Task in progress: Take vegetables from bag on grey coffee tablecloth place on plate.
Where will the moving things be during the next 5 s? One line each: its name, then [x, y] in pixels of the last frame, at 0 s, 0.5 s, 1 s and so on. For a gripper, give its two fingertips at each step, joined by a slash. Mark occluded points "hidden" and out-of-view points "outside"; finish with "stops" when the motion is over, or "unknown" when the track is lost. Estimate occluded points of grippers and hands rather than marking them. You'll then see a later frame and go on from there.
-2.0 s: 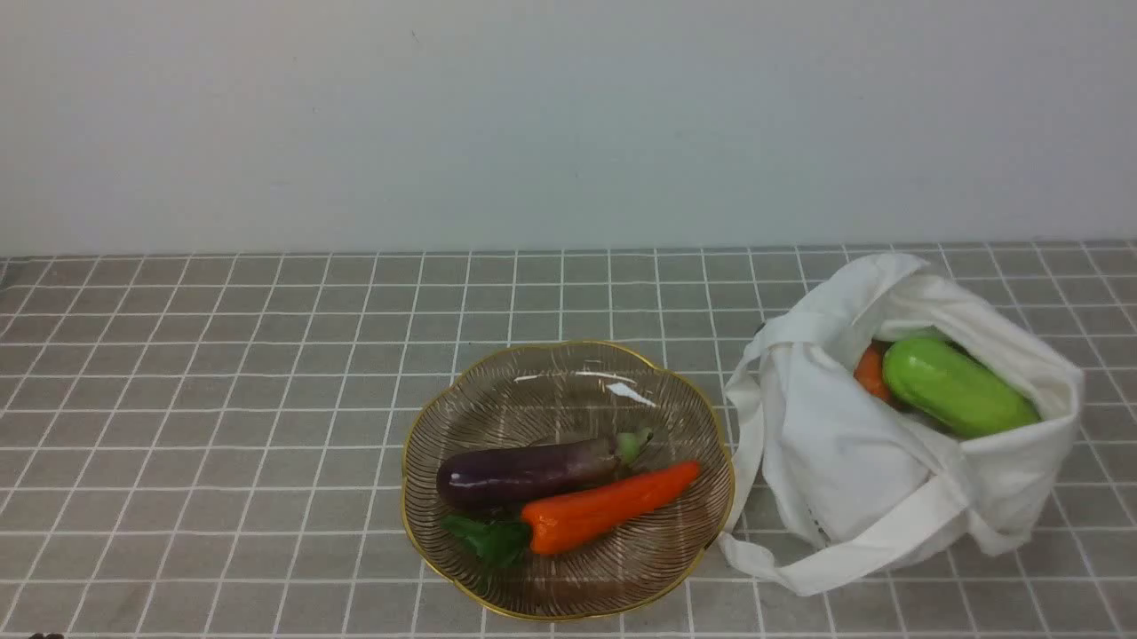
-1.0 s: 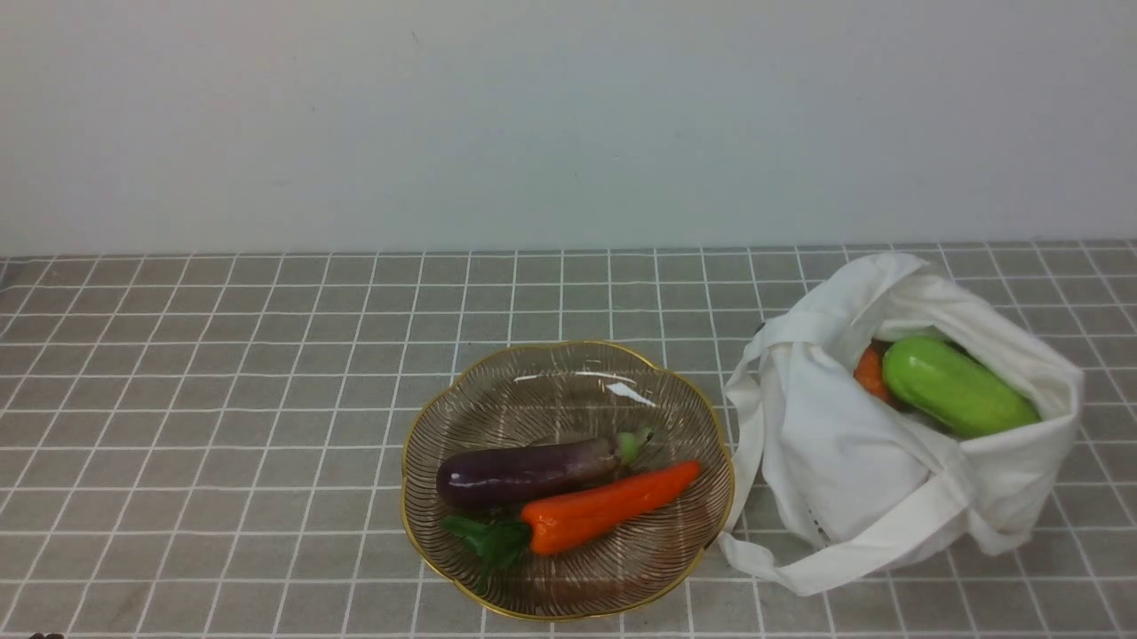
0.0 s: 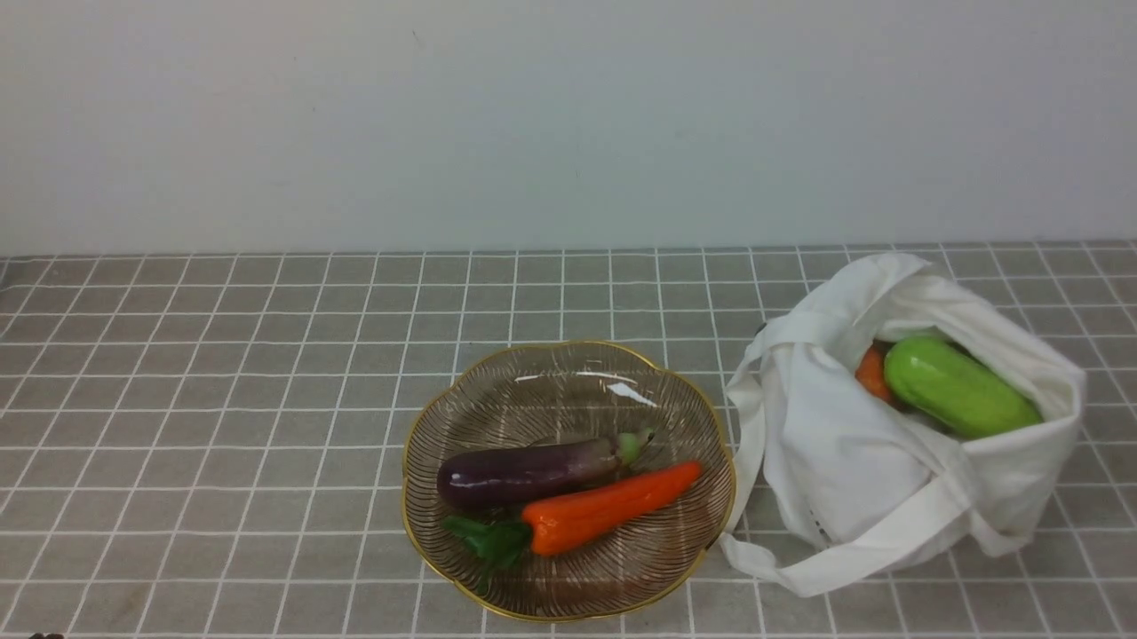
light green gourd: [959, 389] [959, 389] [959, 389] [961, 390] [964, 396] [961, 400] [956, 403] [959, 399] [963, 405] [970, 414] [973, 415]
robot's right gripper: outside outside [959, 385]/[959, 385] [910, 380]/[948, 354] [887, 390]/[942, 350] [942, 345]/[942, 344] [907, 384]/[913, 380] [890, 380]/[932, 347] [896, 399]/[935, 363] [923, 371]/[924, 370] [926, 395]/[935, 387]

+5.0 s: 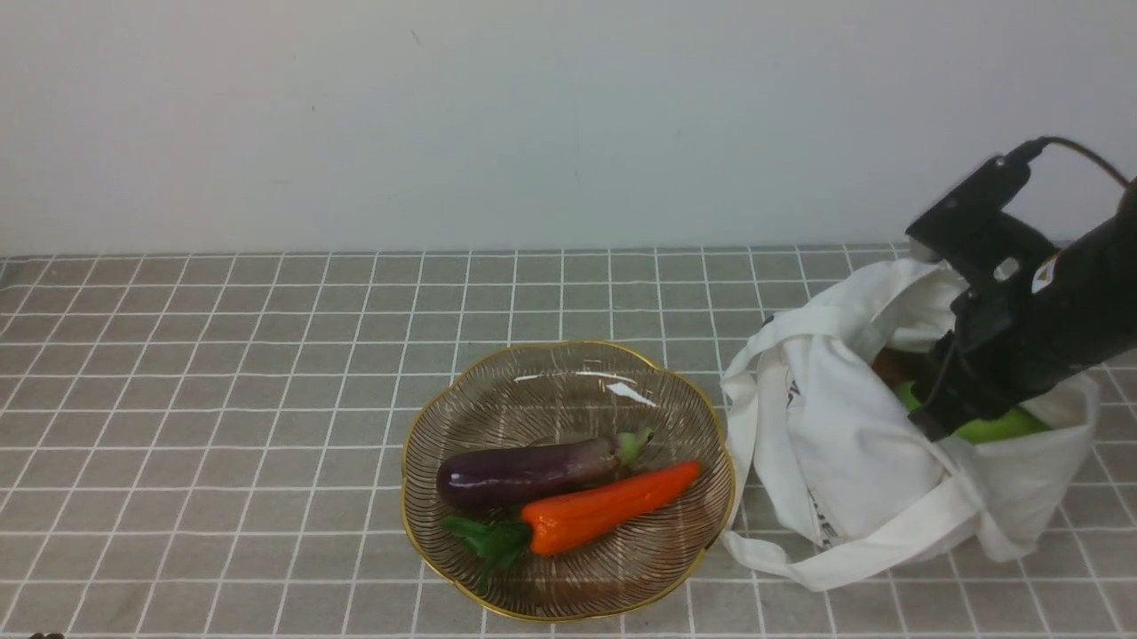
light green gourd: [973, 415] [977, 417] [887, 349] [797, 281] [712, 241] [648, 308] [584, 376] [558, 401] stops
robot's right gripper: [926, 395]/[935, 387] [910, 433]/[952, 388] [934, 420]/[966, 384] [921, 231]/[970, 203] [591, 300]/[623, 260] [532, 364]/[561, 325] [525, 379]/[565, 324] [729, 48]/[735, 43] outside outside outside

